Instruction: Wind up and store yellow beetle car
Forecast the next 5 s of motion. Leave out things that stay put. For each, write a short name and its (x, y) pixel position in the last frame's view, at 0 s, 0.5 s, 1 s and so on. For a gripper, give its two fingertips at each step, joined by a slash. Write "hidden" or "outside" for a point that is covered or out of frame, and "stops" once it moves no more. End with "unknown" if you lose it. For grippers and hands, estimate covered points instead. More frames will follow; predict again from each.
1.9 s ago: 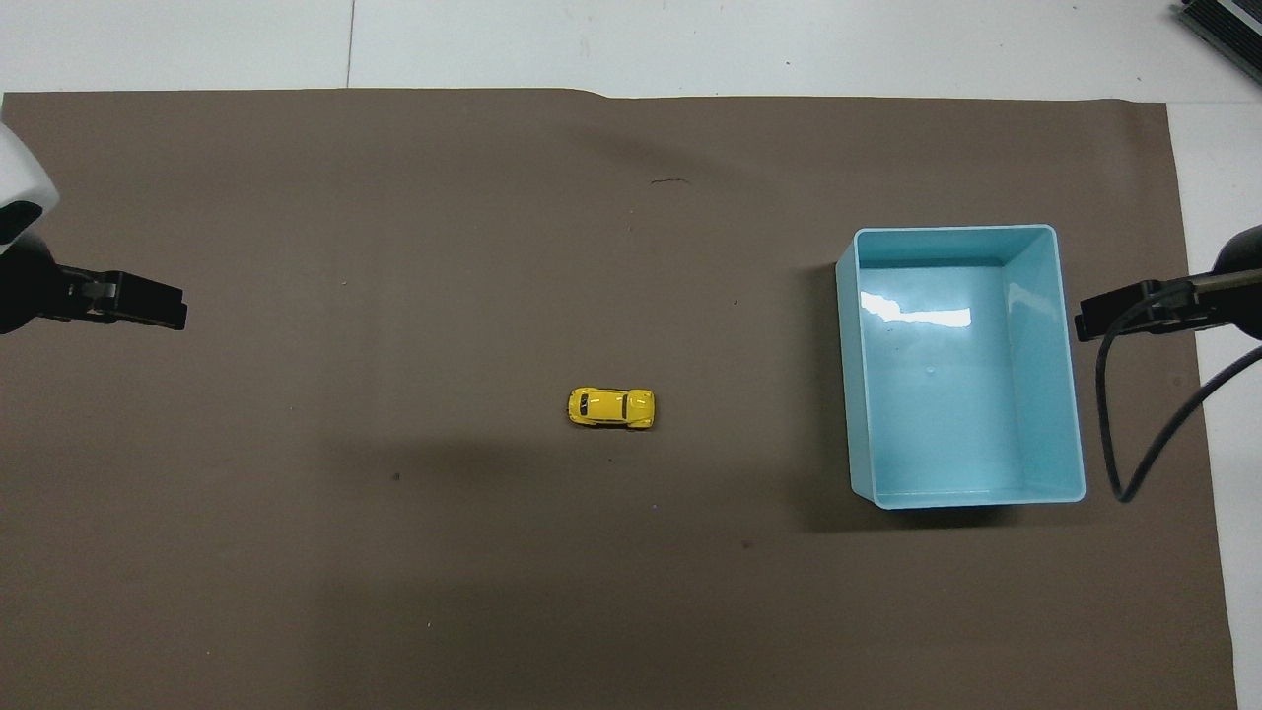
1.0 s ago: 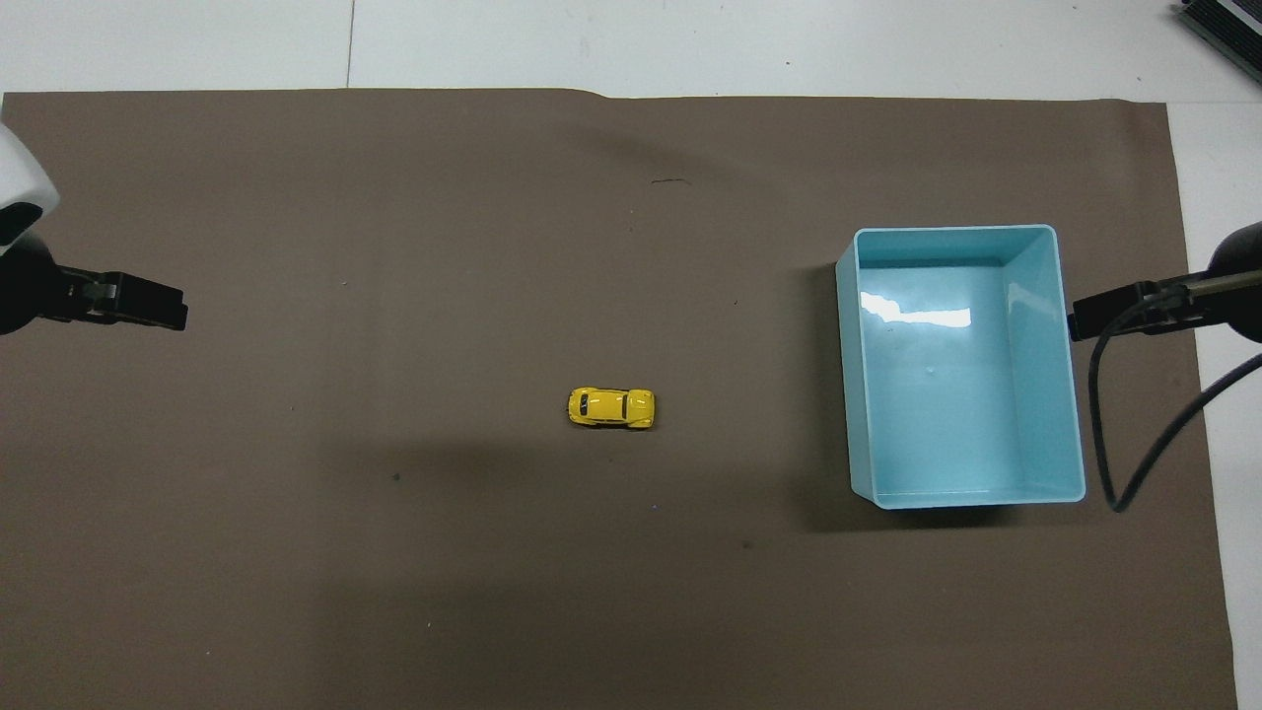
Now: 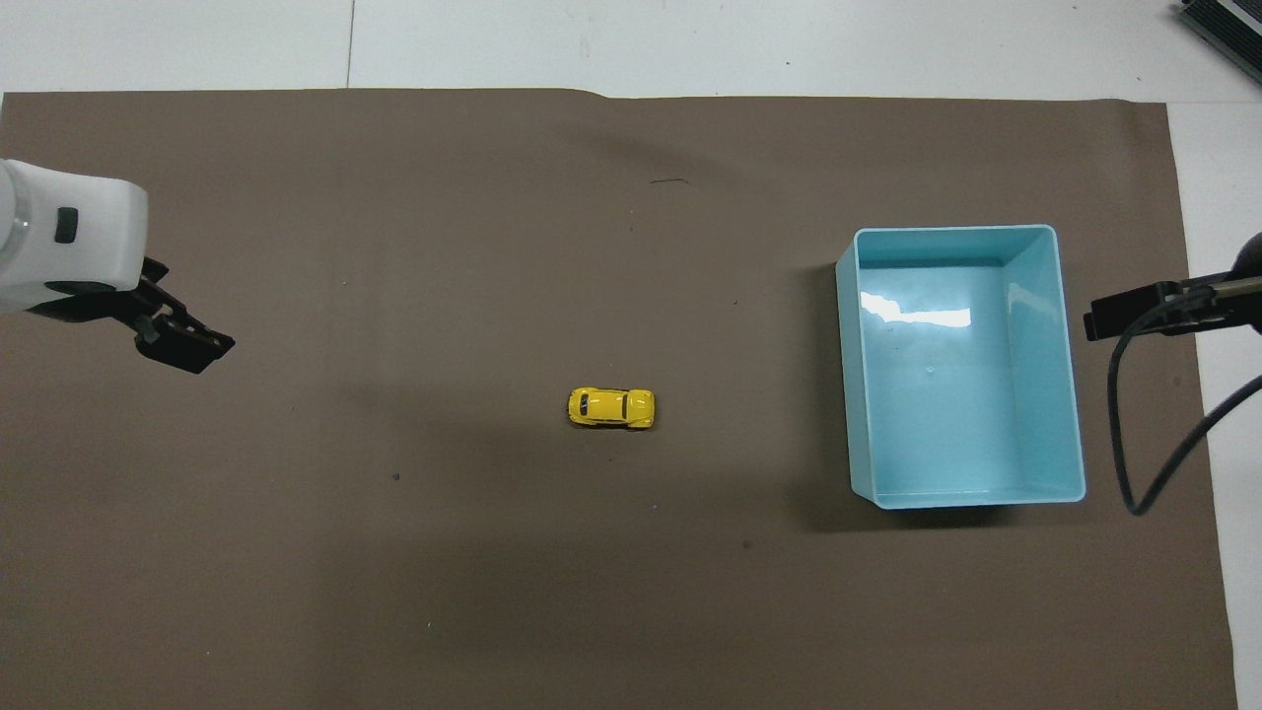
yellow beetle toy car: (611, 406) (611, 406) (611, 406) (611, 406) hidden hidden hidden hidden hidden hidden (439, 368)
robot's left gripper: (275, 343)/(228, 271) (406, 330)/(384, 255) (508, 339)/(493, 267) (590, 404)/(573, 336) (615, 425)/(599, 359) (614, 412)/(606, 375) (587, 407)/(582, 377) (553, 403)/(549, 373) (507, 394)/(504, 364) (464, 384)/(461, 354) (429, 376)/(427, 346)

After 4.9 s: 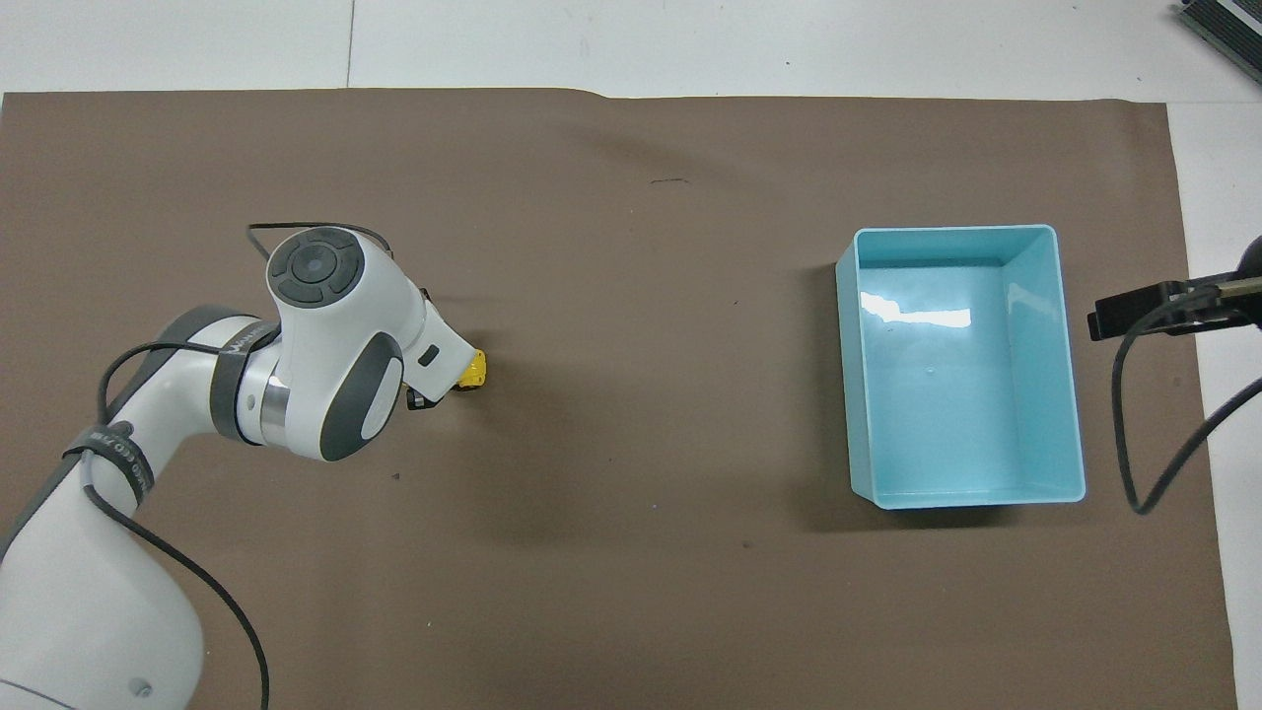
yellow beetle toy car: (444, 369) (416, 363) (463, 360) (654, 357) (786, 354) (787, 354) (799, 355) stops
robot's left gripper: (438, 378)/(435, 348) (400, 370)/(398, 341) (363, 347)/(353, 278) (317, 313)/(263, 252) (247, 294)/(155, 276) (162, 289)/(52, 288) (158, 310)/(48, 313) stops
robot's right gripper: (1210, 314)/(1099, 325) (1210, 314)/(1099, 325) (1210, 314)/(1099, 325) (1210, 314)/(1099, 325) (1212, 316)/(1101, 326) (1207, 313)/(1102, 342) (1107, 329)/(1029, 399) (985, 321)/(950, 416) (890, 312)/(890, 401) (855, 322)/(861, 402) (819, 326)/(825, 399)

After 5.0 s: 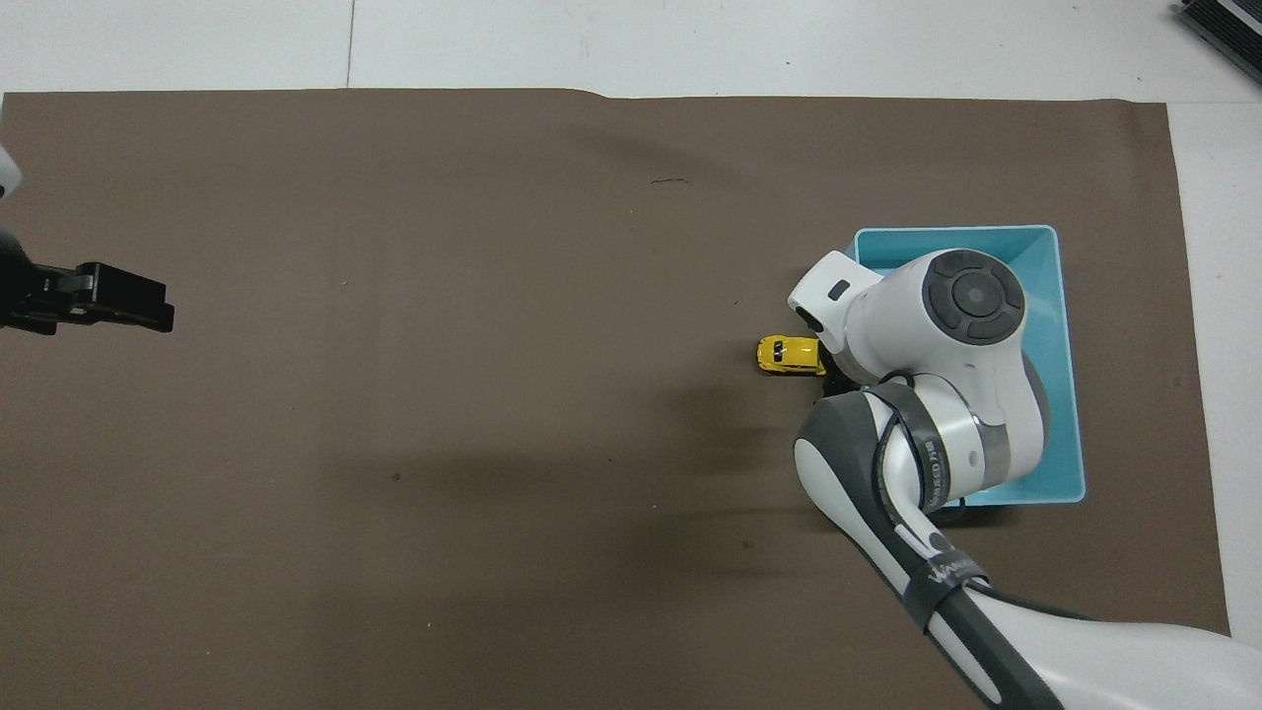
yellow beetle toy car: (799, 355) (799, 355) (799, 359) (774, 347) (822, 339) (879, 338) (940, 358) (941, 371) (947, 387) (939, 387) (931, 387)
robot's right gripper: (815, 327)/(821, 399) (803, 323)/(808, 389) (801, 341)/(803, 368) (777, 329)/(780, 358) (791, 314)/(793, 345) (895, 313)/(898, 346) (945, 338)/(950, 369) (969, 361)/(974, 391) (952, 368)/(956, 396) (943, 368)/(947, 396) (942, 358)/(950, 406)

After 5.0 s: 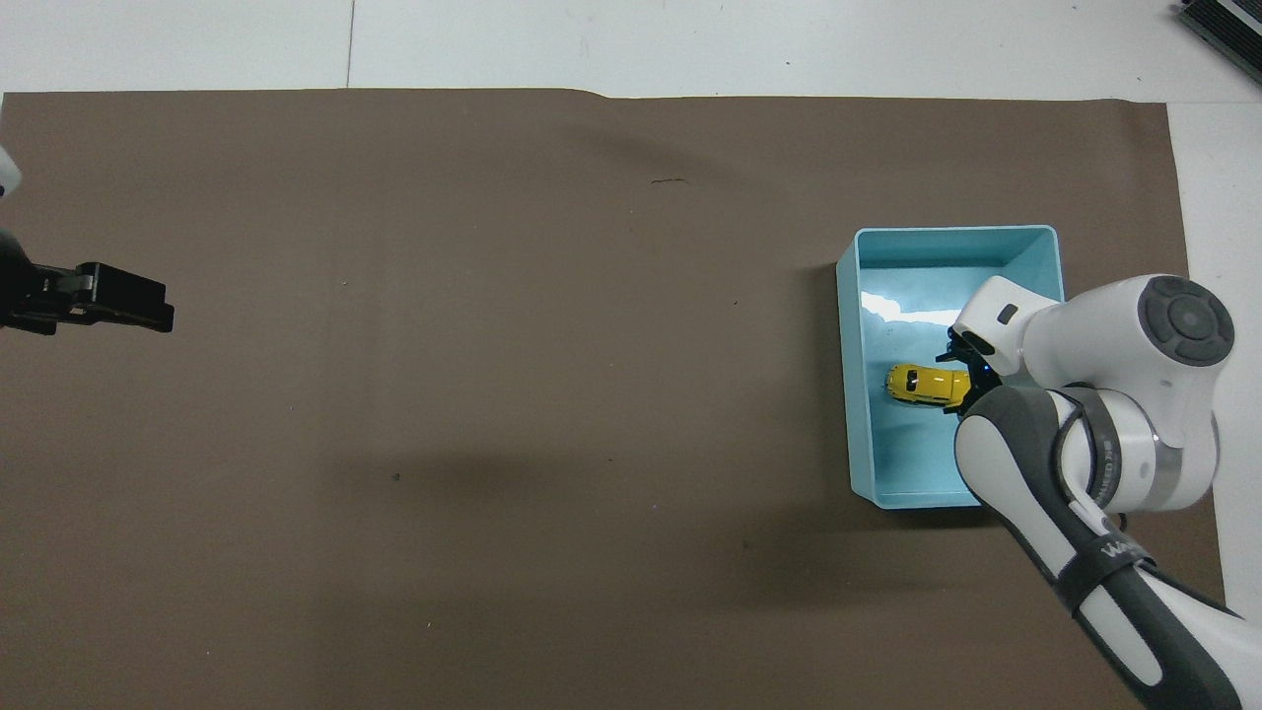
robot's right gripper: (942, 359)/(949, 405) (954, 316)/(961, 392) (1013, 278)/(989, 360) (1109, 298)/(1037, 357) (1165, 324)/(1069, 349) (1183, 337)/(1080, 349) (1191, 336)/(1087, 349) (1227, 332)/(1116, 342) (1229, 328)/(1118, 338) (1225, 327)/(1114, 338) (1217, 326)/(1106, 338)

